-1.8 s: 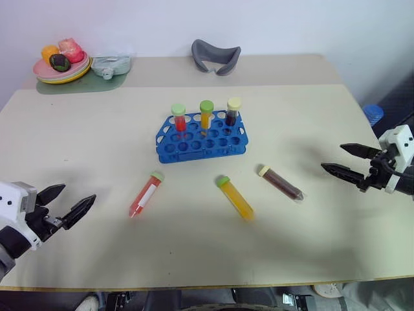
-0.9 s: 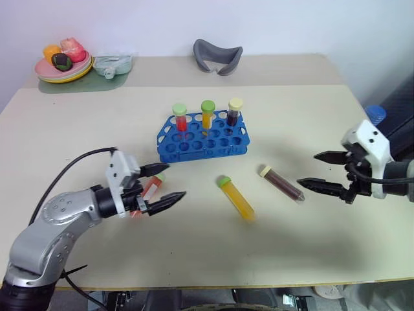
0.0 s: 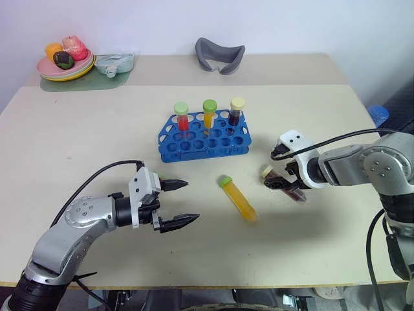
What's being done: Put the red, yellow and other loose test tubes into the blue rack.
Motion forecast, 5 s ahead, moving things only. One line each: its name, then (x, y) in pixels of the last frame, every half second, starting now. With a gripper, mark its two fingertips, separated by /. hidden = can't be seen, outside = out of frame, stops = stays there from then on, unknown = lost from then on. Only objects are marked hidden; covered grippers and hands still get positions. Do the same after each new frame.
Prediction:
brown test tube with cream cap: (282, 183) (282, 183) (274, 169) (252, 133) (241, 119) (238, 120) (236, 126) (236, 130) stops
left gripper: (189, 183)/(200, 214) (189, 185)/(200, 216) (185, 181)/(198, 212) (174, 172)/(190, 198) (172, 159)/(189, 183) (174, 154)/(191, 177) (174, 155)/(192, 179) (166, 161)/(183, 185) (156, 170)/(171, 196) (163, 174)/(177, 200) (165, 176)/(181, 202)
right gripper: (285, 167)/(264, 183) (284, 169)/(267, 185) (273, 159)/(262, 168) (251, 121)/(239, 129) (243, 107)/(229, 112) (245, 111)/(229, 113) (244, 112)/(225, 115) (246, 129)/(226, 142) (246, 161)/(229, 185) (240, 179)/(221, 200) (243, 176)/(226, 191)

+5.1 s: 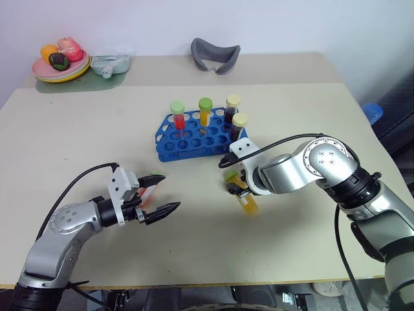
yellow test tube with green cap: (242, 192) (250, 191) (252, 189) (250, 189) (232, 180) (210, 128) (204, 118) (206, 121) (204, 127) (210, 135) (210, 135)
left gripper: (166, 177)/(181, 202) (166, 178)/(181, 203) (166, 177)/(181, 202) (166, 176)/(181, 201) (163, 173)/(179, 198) (152, 154)/(172, 175) (149, 151)/(170, 170) (145, 157)/(166, 176) (145, 158)/(166, 178) (142, 157)/(164, 176) (125, 147)/(151, 164)
right gripper: (245, 175)/(228, 188) (253, 176)/(235, 190) (254, 177)/(238, 189) (250, 178)/(237, 187) (232, 168)/(220, 177) (214, 115)/(198, 122) (210, 103)/(193, 109) (213, 106)/(197, 112) (209, 113)/(193, 118) (215, 89)/(187, 105) (235, 121)/(221, 154)

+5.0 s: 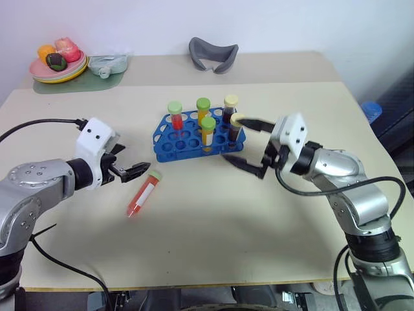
red test tube with light green cap: (146, 194) (144, 193) (143, 192) (141, 190) (140, 188) (143, 171) (162, 114) (173, 120) (183, 126) (189, 129) (188, 130)
left gripper: (125, 147)/(151, 164) (129, 164)/(150, 182) (133, 176)/(150, 196) (134, 178)/(147, 193) (136, 180)/(146, 190) (138, 164)/(149, 172) (156, 107)/(172, 112) (166, 114)/(182, 118) (177, 120)/(192, 124) (182, 123)/(198, 126) (181, 124)/(197, 127)
right gripper: (235, 121)/(221, 154) (224, 141)/(213, 178) (213, 158)/(206, 196) (211, 160)/(204, 198) (209, 161)/(202, 200) (215, 160)/(206, 197) (242, 154)/(226, 181) (246, 155)/(229, 180) (249, 156)/(231, 179) stops

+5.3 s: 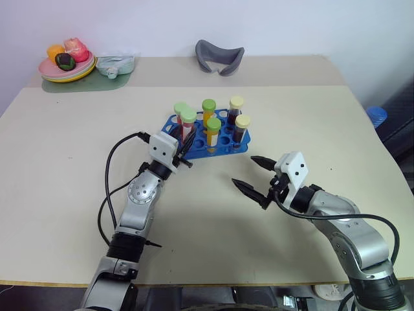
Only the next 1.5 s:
left gripper: (180, 124)/(196, 128) (179, 127)/(195, 130) (165, 121)/(187, 129) (146, 108)/(177, 123)

